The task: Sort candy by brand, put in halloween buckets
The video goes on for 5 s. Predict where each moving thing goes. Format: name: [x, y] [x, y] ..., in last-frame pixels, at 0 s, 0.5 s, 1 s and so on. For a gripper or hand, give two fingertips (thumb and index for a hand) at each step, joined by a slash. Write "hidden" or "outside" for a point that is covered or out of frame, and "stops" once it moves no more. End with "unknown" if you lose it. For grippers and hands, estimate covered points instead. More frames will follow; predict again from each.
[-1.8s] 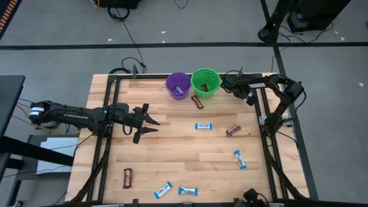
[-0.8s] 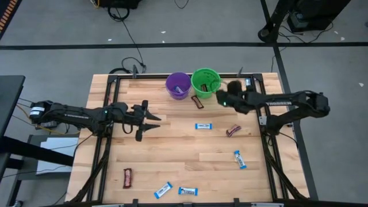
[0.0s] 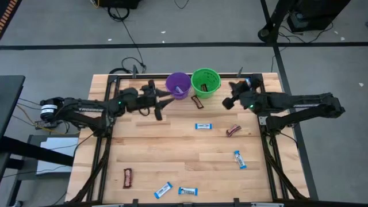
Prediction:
hand on the right: outside outside outside outside outside [262, 184]/[273, 180] [261, 190]/[272, 186] [258, 193]/[269, 189] [254, 196]/[265, 192] [253, 203]/[263, 199] [248, 204]/[258, 201]
robot's left gripper: [174, 92]/[176, 98] [180, 72]/[181, 76] [176, 60]/[178, 64] [177, 62]/[178, 66] stops
robot's right gripper: [230, 83]/[230, 82] [240, 78]/[241, 78] [230, 79]/[230, 79] [223, 60]/[223, 60] [229, 45]/[229, 45] [237, 52]/[237, 52] [239, 64]/[239, 64] [231, 62]/[232, 62] [234, 71]/[234, 71] [236, 79]/[236, 79] [234, 81]/[234, 81]

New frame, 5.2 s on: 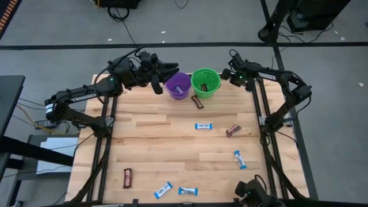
hand on the right: outside [246, 199]/[256, 197] [247, 203]/[258, 201] [248, 194]/[258, 191] [248, 190]/[259, 187] [248, 192]/[258, 190] [247, 191]/[258, 188] [246, 191]/[256, 188] [244, 193]/[254, 190] [238, 199]/[248, 197] [241, 199]/[251, 197]
robot's left gripper: [178, 65]/[179, 69] [179, 69]/[180, 73] [179, 67]/[179, 71] [179, 68]/[180, 72] [178, 66]/[179, 70] [178, 65]/[179, 69] [178, 64]/[178, 69] [174, 55]/[175, 59] [173, 52]/[174, 55] [173, 53]/[173, 56] [174, 56]/[173, 60]
robot's right gripper: [233, 83]/[233, 83] [244, 83]/[244, 83] [248, 91]/[248, 91] [246, 79]/[246, 79] [250, 82]/[250, 82] [246, 85]/[246, 85] [246, 84]/[246, 84] [247, 84]/[247, 84] [246, 86]/[246, 86] [239, 92]/[239, 92] [238, 79]/[238, 80]

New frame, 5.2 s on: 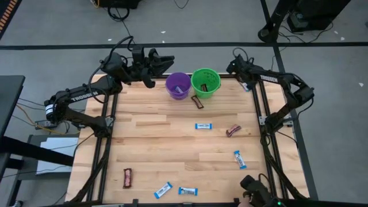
blue and white candy bar: [244, 86] [244, 86] [244, 86] [244, 86] [244, 86] [244, 87] [239, 92] [237, 94] [237, 94] hidden hidden
robot's left gripper: [174, 57]/[174, 61] [174, 58]/[174, 62] [174, 60]/[173, 64] [174, 59]/[173, 63] [174, 58]/[173, 61] [172, 57]/[171, 62] [170, 56]/[168, 61] [170, 58]/[167, 62] [169, 62]/[166, 67] stops
robot's right gripper: [239, 76]/[239, 77] [239, 79]/[239, 79] [247, 80]/[247, 80] [246, 84]/[246, 85] [247, 87]/[247, 87] [244, 88]/[244, 88] [236, 92]/[236, 92] [243, 91]/[243, 91] [239, 79]/[239, 80] [236, 88]/[237, 88] [233, 108]/[238, 104]

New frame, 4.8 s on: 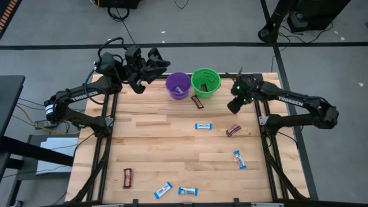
blue and white candy bar: hidden hidden hidden hidden [238, 95] [238, 96] hidden [233, 101] stops
robot's right gripper: [234, 103]/[236, 100] [231, 105]/[238, 101] [232, 99]/[240, 96] [231, 101]/[239, 97] [235, 96]/[244, 92] [234, 98]/[243, 94] [236, 98]/[240, 96] [236, 101]/[237, 101] [240, 94]/[240, 94] [232, 100]/[237, 97] [231, 111]/[239, 106]

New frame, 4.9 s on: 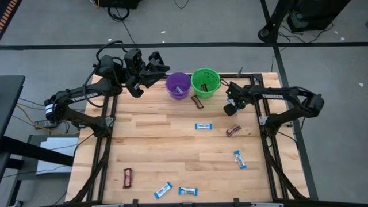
blue and white candy bar: [234, 104] [232, 104] [232, 102] [231, 91] [225, 71] [217, 59] [208, 53] [200, 48] [185, 59] [178, 63] [177, 63]
robot's left gripper: [169, 68]/[165, 73] [169, 68]/[165, 73] [169, 69]/[165, 75] [168, 53]/[166, 57] [163, 37]/[163, 39] [152, 24]/[154, 25] [151, 21]/[155, 21] [161, 19]/[164, 21] [164, 23]/[165, 25] [143, 23]/[142, 27] [143, 25]/[142, 30]
robot's right gripper: [231, 109]/[239, 104] [232, 110]/[236, 108] [234, 111]/[235, 111] [231, 97]/[231, 97] [224, 78]/[224, 78] [215, 66]/[215, 66] [208, 59]/[209, 59] [198, 56]/[198, 56] [181, 67]/[182, 67] [180, 68]/[180, 68] [178, 67]/[179, 67]

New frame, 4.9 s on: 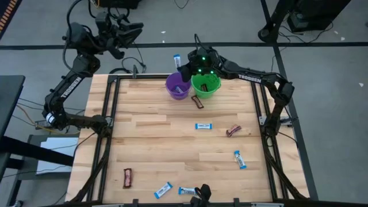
blue and white candy bar: [178, 62] [173, 68] [177, 89] stops
robot's left gripper: [143, 25]/[141, 29] [144, 25]/[142, 30] [147, 32]/[145, 36] [158, 51]/[157, 55] [170, 56]/[171, 59] [174, 60]/[174, 64] [172, 67]/[170, 72] [171, 71]/[169, 76] stops
robot's right gripper: [178, 68]/[179, 68] [176, 66]/[178, 64] [174, 73]/[176, 70] [198, 81]/[201, 77] [202, 109]/[206, 107] [201, 119]/[205, 118] [200, 117]/[204, 116] [197, 120]/[201, 119] [198, 116]/[202, 114] [196, 113]/[200, 111] [190, 117]/[193, 116]

